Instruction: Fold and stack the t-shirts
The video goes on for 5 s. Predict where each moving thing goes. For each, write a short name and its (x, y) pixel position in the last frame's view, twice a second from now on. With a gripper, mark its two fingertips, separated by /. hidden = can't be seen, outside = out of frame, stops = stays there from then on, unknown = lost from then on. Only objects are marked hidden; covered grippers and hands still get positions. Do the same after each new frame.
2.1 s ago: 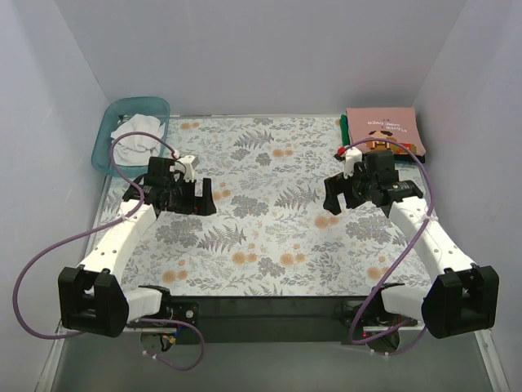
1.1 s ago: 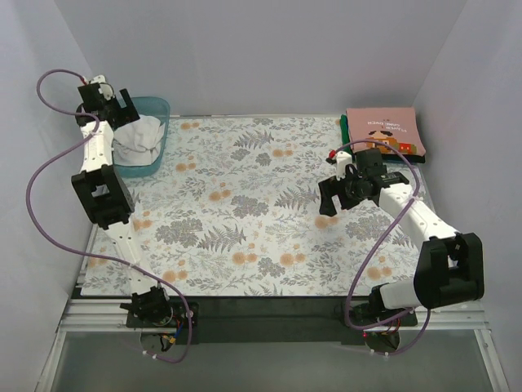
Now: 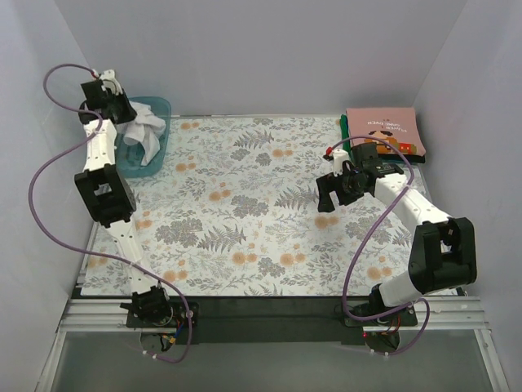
white t-shirt: (142, 130) (182, 88) (247, 187) (254, 193) (254, 193) (257, 191) (272, 181) (268, 196) (261, 195) stops
robot's left gripper: (138, 110)/(139, 109) (168, 57)/(168, 56) (211, 180)/(223, 163) (208, 206)/(218, 201) (204, 198)/(216, 190) (212, 190)/(212, 190) (195, 156)/(195, 156) (192, 166)/(192, 166) (197, 169)/(197, 169) (192, 181)/(200, 175) (188, 201)/(199, 193)
robot's right gripper: (319, 208)/(339, 199) (322, 204)/(342, 194) (327, 204)/(348, 194) (307, 212)/(321, 202) (280, 206)/(292, 192) (289, 195)/(289, 195) (336, 162)/(336, 162) (337, 165)/(337, 165) (316, 167)/(317, 166) (329, 185)/(341, 179) (289, 212)/(299, 199)

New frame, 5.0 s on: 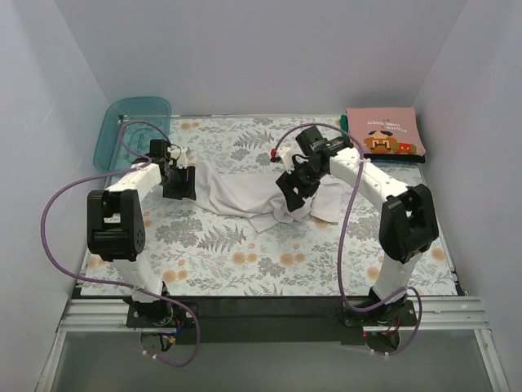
white t-shirt: (261, 195) (263, 193) (271, 186) (274, 197) (253, 230) (242, 234) (245, 232) (249, 228) (241, 236) (238, 245) (239, 245)
robot's left gripper: (189, 201)/(199, 194) (190, 199)/(197, 195) (193, 177)/(193, 177) (188, 172)/(188, 172) (195, 142)/(195, 142) (186, 180)/(191, 176) (186, 185)/(197, 176) (198, 176)/(198, 176) stops
robot's right gripper: (289, 209)/(300, 196) (295, 212)/(296, 211) (318, 152)/(318, 152) (321, 196)/(321, 196) (274, 274)/(272, 261) (291, 196)/(300, 188) (288, 193)/(291, 191) (314, 173)/(314, 173) (276, 276)/(275, 265) (275, 202)/(278, 196) (295, 243)/(297, 239)

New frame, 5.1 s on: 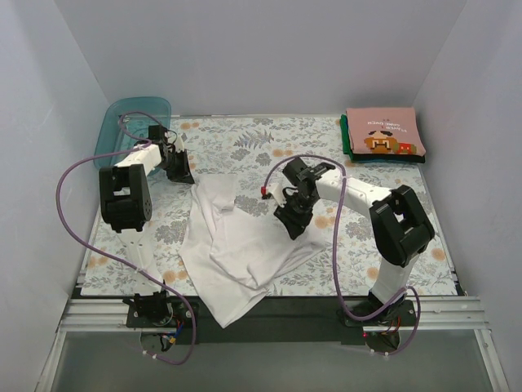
robot's left gripper: (198, 180)/(198, 180) (198, 181)/(198, 181) (197, 182)/(197, 182) (192, 170)/(192, 170) (191, 172)/(191, 172) (192, 171)/(192, 171) (193, 172)/(193, 172) (192, 172)/(193, 171) (178, 155)/(186, 148) (231, 175)/(239, 174) (235, 177)/(242, 178)
robot's right gripper: (291, 239)/(294, 231) (262, 236)/(265, 229) (291, 234)/(298, 220) (294, 208)/(309, 186) (260, 222)/(265, 212) (255, 236)/(259, 227) (255, 241)/(260, 232) (256, 241)/(256, 241) (273, 246)/(273, 246) (278, 245)/(278, 245) (278, 244)/(278, 244)

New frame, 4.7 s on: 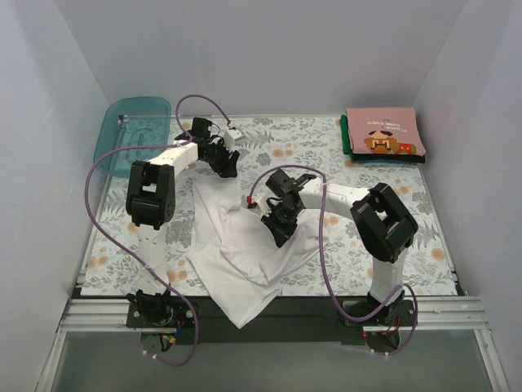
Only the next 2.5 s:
white t-shirt: (247, 246) (247, 246) (248, 243) (255, 217) (264, 165) (286, 135)
robot's left gripper: (233, 175)/(241, 175) (236, 179)/(243, 181) (239, 183)/(239, 183) (208, 127)/(208, 127) (181, 88)/(181, 88) (127, 82)/(127, 82)
robot's right gripper: (278, 245)/(278, 245) (279, 244)/(279, 244) (286, 235)/(286, 235) (328, 164)/(328, 164) (373, 112)/(373, 112) (450, 93)/(450, 93)

